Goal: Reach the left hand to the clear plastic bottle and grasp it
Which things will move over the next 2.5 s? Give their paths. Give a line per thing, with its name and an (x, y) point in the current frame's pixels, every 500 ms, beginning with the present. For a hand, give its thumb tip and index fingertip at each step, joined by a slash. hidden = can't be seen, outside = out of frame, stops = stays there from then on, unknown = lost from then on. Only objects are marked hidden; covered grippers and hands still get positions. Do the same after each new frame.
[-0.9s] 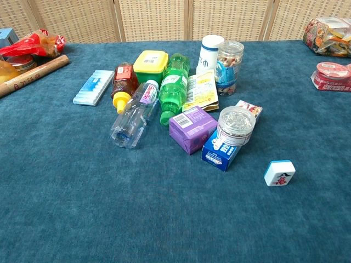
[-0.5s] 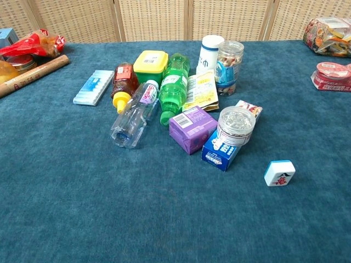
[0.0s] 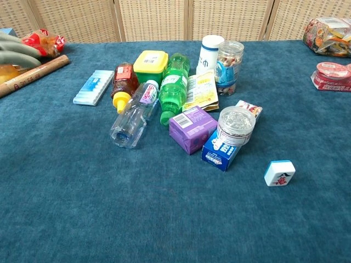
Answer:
clear plastic bottle: (134, 115) (134, 115) (134, 115) (134, 117) (130, 99) (120, 42)
left robot hand: (0, 104)/(41, 64) (53, 141)/(107, 98) (84, 140)/(139, 104) (108, 140)/(151, 119) (107, 119)/(147, 101) (98, 62)/(139, 35)

